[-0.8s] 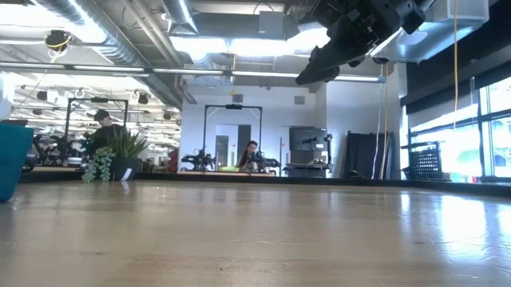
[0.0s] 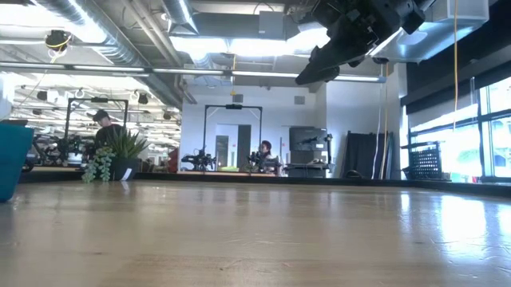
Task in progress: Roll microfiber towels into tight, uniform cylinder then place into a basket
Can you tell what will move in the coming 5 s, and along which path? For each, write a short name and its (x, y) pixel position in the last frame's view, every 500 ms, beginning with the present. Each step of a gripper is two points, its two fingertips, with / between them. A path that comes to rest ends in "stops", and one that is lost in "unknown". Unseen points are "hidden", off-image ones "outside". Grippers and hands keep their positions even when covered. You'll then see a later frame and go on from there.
robot's left gripper: outside outside outside outside outside outside outside outside (125, 29)/(82, 3) (115, 33)/(74, 9) (115, 59)/(77, 43)
robot's right gripper: (307, 70)/(297, 82) (306, 69)/(296, 81) (306, 69)/(296, 81) (306, 69)/(296, 81) (306, 69)/(296, 81) (303, 65)/(293, 77) (315, 42)/(298, 58) outside outside/(412, 0) outside/(444, 7) (459, 47)/(422, 58)

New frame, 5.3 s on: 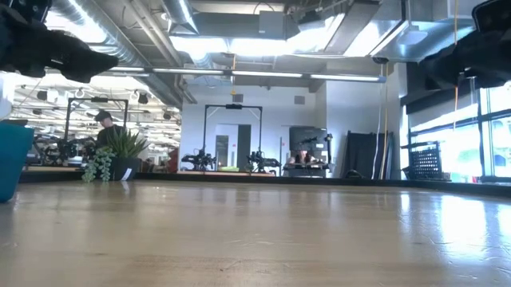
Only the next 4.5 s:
robot's left gripper: (115, 59)/(77, 43) (115, 62)/(77, 40) (119, 67)/(90, 44) (117, 66)/(86, 42) (122, 71)/(111, 57) (120, 72)/(119, 70) stops
robot's right gripper: (459, 58)/(422, 67) (454, 51)/(419, 67) (425, 65)/(410, 73) (417, 68)/(416, 69) stops

